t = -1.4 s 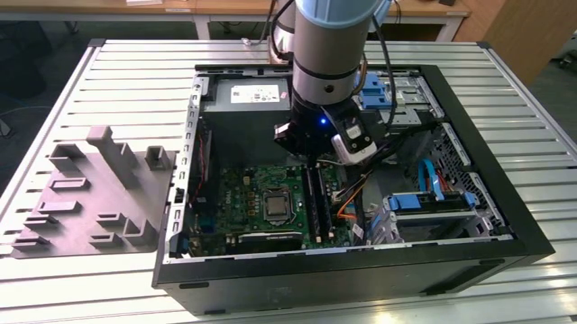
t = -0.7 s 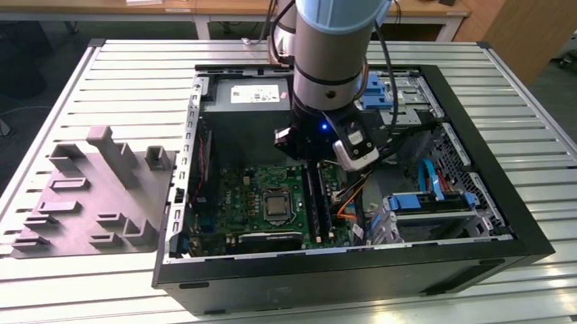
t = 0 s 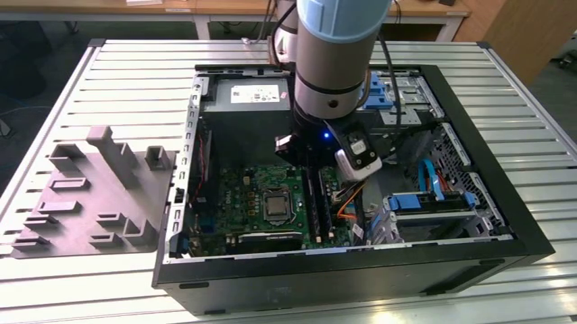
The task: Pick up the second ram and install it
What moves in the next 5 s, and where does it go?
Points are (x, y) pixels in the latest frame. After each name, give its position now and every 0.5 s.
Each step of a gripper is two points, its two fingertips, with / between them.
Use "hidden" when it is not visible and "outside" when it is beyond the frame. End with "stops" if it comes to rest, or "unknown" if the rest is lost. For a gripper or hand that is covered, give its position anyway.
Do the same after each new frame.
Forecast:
gripper: (315, 178)/(315, 178) (316, 183)/(316, 183) (317, 189)/(317, 189) (318, 195)/(318, 195) (319, 202)/(319, 202) (320, 207)/(320, 207) (321, 211)/(321, 211) (321, 217)/(321, 217) stops

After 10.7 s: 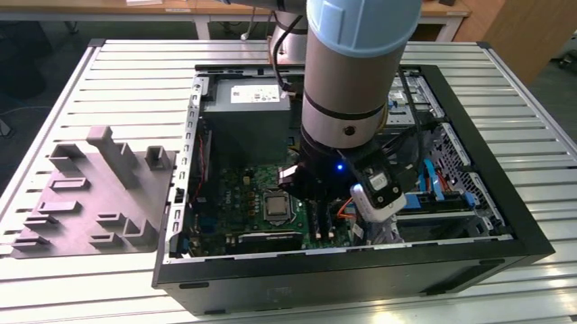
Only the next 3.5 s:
gripper: (324, 212)/(323, 212) (324, 212)/(323, 212) (323, 207)/(322, 207) (321, 200)/(321, 200) (320, 194)/(320, 194) (319, 187)/(319, 187) stops

